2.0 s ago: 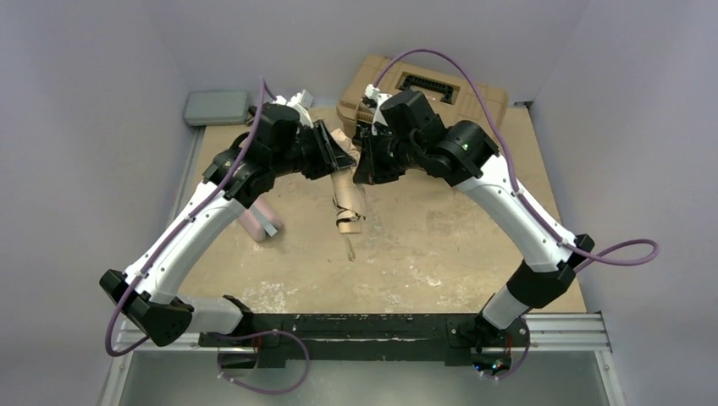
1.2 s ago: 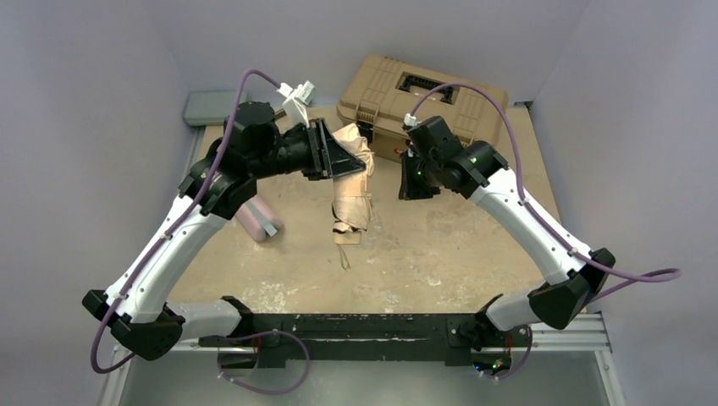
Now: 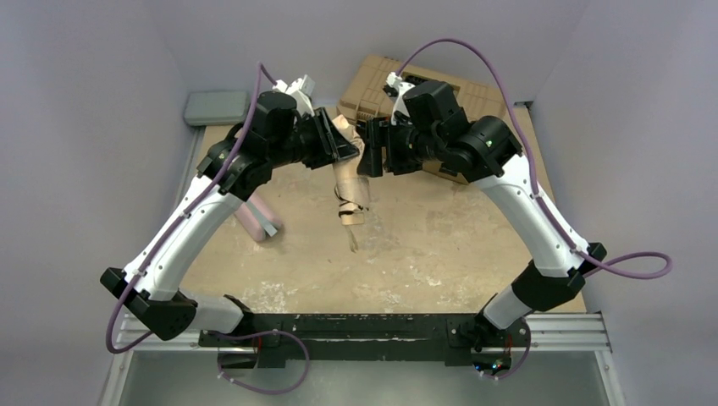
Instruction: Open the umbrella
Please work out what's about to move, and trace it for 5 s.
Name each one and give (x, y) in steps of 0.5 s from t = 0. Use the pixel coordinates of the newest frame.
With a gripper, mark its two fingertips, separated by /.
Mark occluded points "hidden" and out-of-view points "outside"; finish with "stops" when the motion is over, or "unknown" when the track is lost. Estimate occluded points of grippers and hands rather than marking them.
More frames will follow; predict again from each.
beige and black folding umbrella: (351, 170) (351, 170) (351, 173) (350, 178) (358, 179) (358, 161) (360, 139) (365, 130) (372, 126) stops
robot's left gripper: (350, 152)/(356, 150) (350, 153)/(357, 150) (352, 153)/(358, 151) (352, 160)/(358, 158) (366, 165)/(372, 163) (354, 143)/(358, 140) (358, 119)/(359, 114) (356, 125)/(362, 102) (314, 156)/(349, 145) (341, 169)/(372, 168) (361, 167)/(388, 167)
robot's right gripper: (360, 168)/(383, 165) (367, 167)/(381, 165) (368, 168)/(371, 167) (367, 176)/(369, 176) (388, 186)/(389, 185) (404, 167)/(439, 165) (367, 160)/(388, 159) (364, 156)/(366, 156) (387, 141)/(390, 142) (378, 141)/(380, 142) (372, 139)/(374, 139)

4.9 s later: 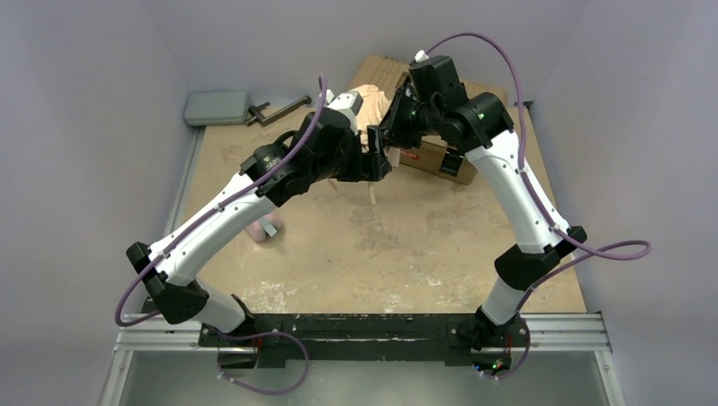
beige and black folding umbrella: (369, 123) (375, 117) (381, 111) (381, 117) (376, 111) (387, 91) (380, 98) (348, 48) (361, 9) (359, 69) (356, 87)
robot's left gripper: (360, 166)/(389, 167) (373, 164)/(381, 164) (362, 178)/(370, 179) (349, 168)/(381, 173) (384, 171)/(386, 171) (366, 183)/(368, 182) (368, 145)/(369, 143) (356, 88)/(354, 87) (382, 53)/(381, 51) (380, 128)/(380, 127) (387, 139)/(387, 138)
robot's right gripper: (372, 139)/(375, 140) (372, 134)/(375, 135) (392, 106)/(393, 107) (392, 110)/(394, 111) (385, 112)/(387, 113) (428, 57)/(443, 85) (421, 63)/(435, 85) (408, 62)/(414, 73) (381, 83)/(395, 98) (385, 80)/(396, 92) (362, 79)/(374, 91)

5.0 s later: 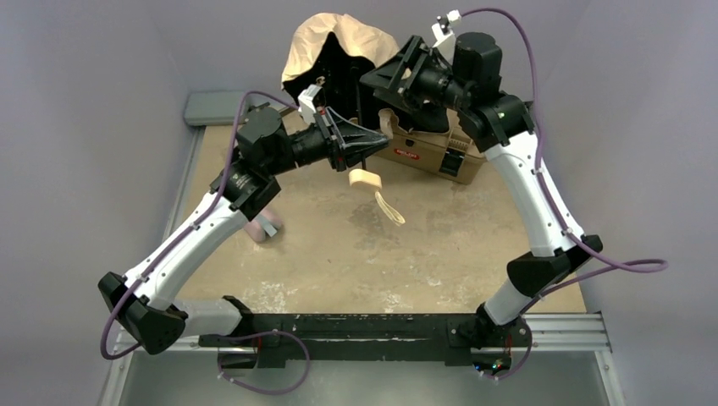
beige and black folding umbrella: (357, 83) (349, 152) (326, 213) (346, 219) (361, 214) (363, 218) (364, 218) (376, 221) (385, 224) stops
robot's left gripper: (387, 140)/(387, 138) (376, 173)/(375, 171) (354, 232)/(354, 229) (366, 236)/(366, 233) (360, 243)/(360, 241) (352, 254)/(352, 251) (365, 243)/(366, 240) (376, 243)/(377, 241) (379, 248)/(379, 246) stops
robot's right gripper: (361, 80)/(373, 91) (335, 114)/(350, 124) (345, 183)/(364, 191) (330, 190)/(349, 197) (349, 161)/(365, 169) (352, 149)/(370, 154) (365, 134)/(387, 143) (369, 183)/(380, 196) (353, 206)/(359, 212) (374, 201)/(383, 209) (361, 214)/(369, 221)

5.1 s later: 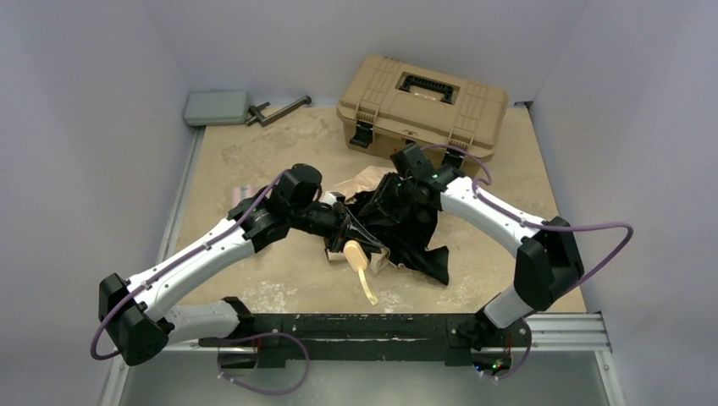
beige and black folding umbrella: (386, 223) (381, 205) (363, 144) (361, 103) (387, 78) (397, 72) (383, 94) (357, 124) stops
robot's left gripper: (381, 248)/(382, 246) (383, 244)/(384, 242) (389, 228)/(391, 225) (394, 230)/(395, 229) (385, 226)/(391, 218) (390, 215)/(396, 208) (393, 209)/(394, 209) (384, 212)/(385, 211) stops
robot's right gripper: (361, 215)/(369, 221) (359, 206)/(364, 210) (351, 139)/(356, 143) (356, 116)/(361, 120) (373, 102)/(378, 106) (381, 96)/(386, 100) (370, 107)/(374, 112) (369, 101)/(373, 106) (363, 136)/(367, 140) (359, 137)/(364, 141) (354, 140)/(359, 144)

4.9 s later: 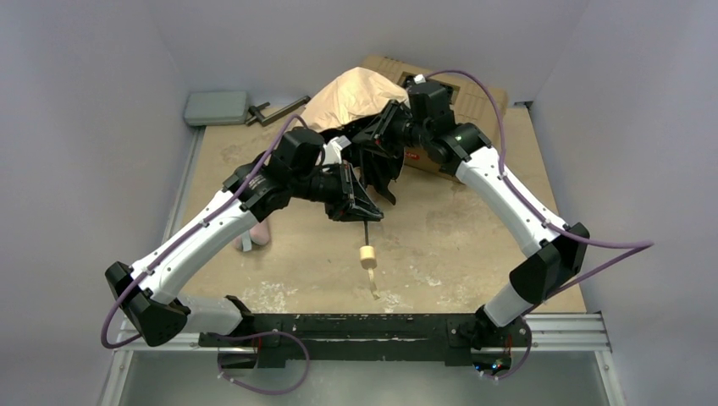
beige and black folding umbrella: (356, 129) (351, 121) (355, 79) (359, 39) (368, 28) (394, 38) (414, 84) (415, 83) (412, 72) (405, 43) (401, 36)
robot's left gripper: (381, 216)/(382, 215) (379, 211)/(380, 210) (379, 202)/(380, 201) (382, 175)/(384, 175) (382, 191)/(384, 191) (387, 193)/(389, 193) (413, 192)/(414, 191) (424, 180)/(425, 178) (423, 179)/(424, 177) (412, 176)/(412, 175) (399, 177)/(400, 176)
robot's right gripper: (355, 139)/(360, 144) (349, 131)/(354, 135) (350, 80)/(354, 84) (360, 25)/(364, 33) outside outside (404, 60)/(418, 87) (402, 76)/(410, 93) (398, 72)/(400, 74) (400, 38)/(402, 43) (404, 33)/(405, 37)

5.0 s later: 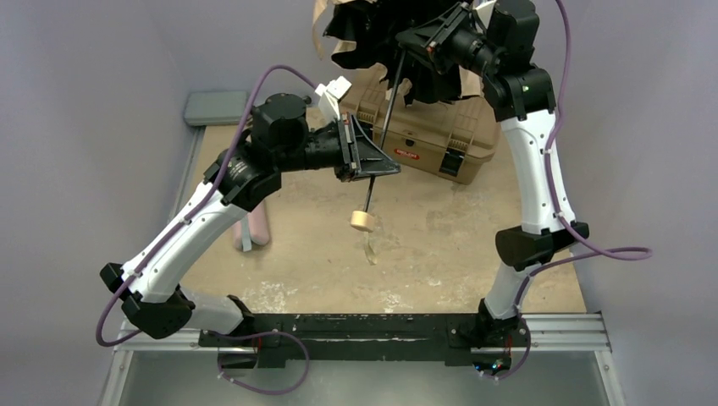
beige and black folding umbrella: (401, 36) (421, 9) (424, 12) (421, 21) (507, 35) (507, 61) (506, 71) (505, 73) (504, 74) (505, 28) (417, 31)
robot's left gripper: (399, 177)/(400, 176) (416, 149)/(417, 149) (411, 172)/(412, 171) (409, 181)/(411, 181) (383, 212)/(404, 208) (412, 170)/(432, 166) (437, 156)/(459, 151) (420, 162)/(439, 159) (412, 160)/(431, 158) (412, 160)/(431, 156) (413, 109)/(432, 100)
robot's right gripper: (404, 33)/(406, 37) outside outside outside outside outside/(520, 1) (517, 89)/(550, 112) (502, 140)/(519, 163) (501, 138)/(502, 140) (527, 58)/(528, 60) (454, 69)/(456, 71)

